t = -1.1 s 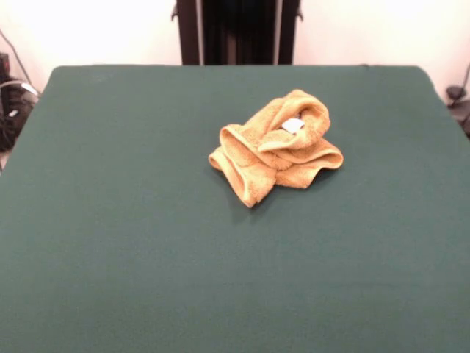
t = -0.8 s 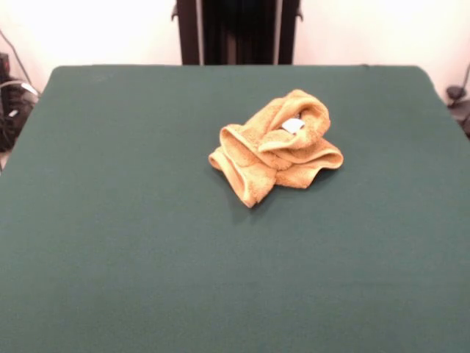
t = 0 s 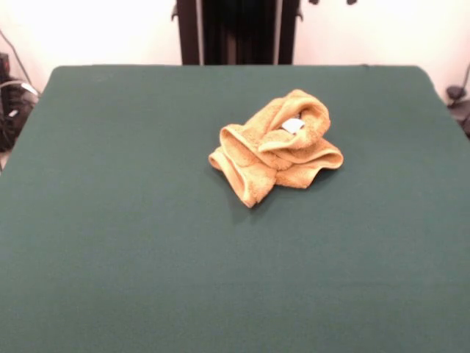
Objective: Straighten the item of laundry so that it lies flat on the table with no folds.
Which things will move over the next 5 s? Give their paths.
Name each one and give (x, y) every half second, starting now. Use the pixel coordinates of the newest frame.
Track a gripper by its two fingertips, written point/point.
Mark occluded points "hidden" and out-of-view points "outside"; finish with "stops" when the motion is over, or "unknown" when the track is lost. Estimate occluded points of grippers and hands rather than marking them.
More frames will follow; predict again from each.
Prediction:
gripper: (350, 5)/(323, 5) (342, 20)/(316, 20) (336, 27)/(310, 28) (330, 35)/(306, 36) (326, 41)/(303, 42) (326, 43)/(303, 44) (329, 48)/(306, 48) (328, 54)/(305, 55) (320, 61)/(296, 61) (317, 65)/(293, 65) (317, 67)/(293, 67)

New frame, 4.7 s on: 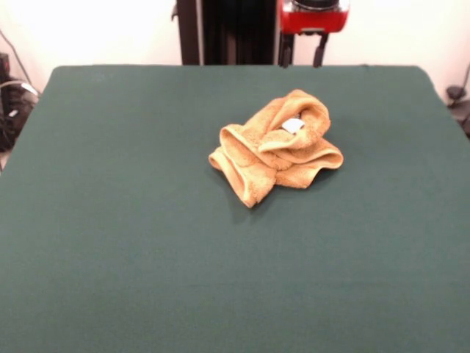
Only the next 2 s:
gripper: (317, 66)/(293, 66) (317, 67)/(293, 68) (315, 82)/(290, 83) (313, 96)/(289, 96) (312, 97)/(288, 98)

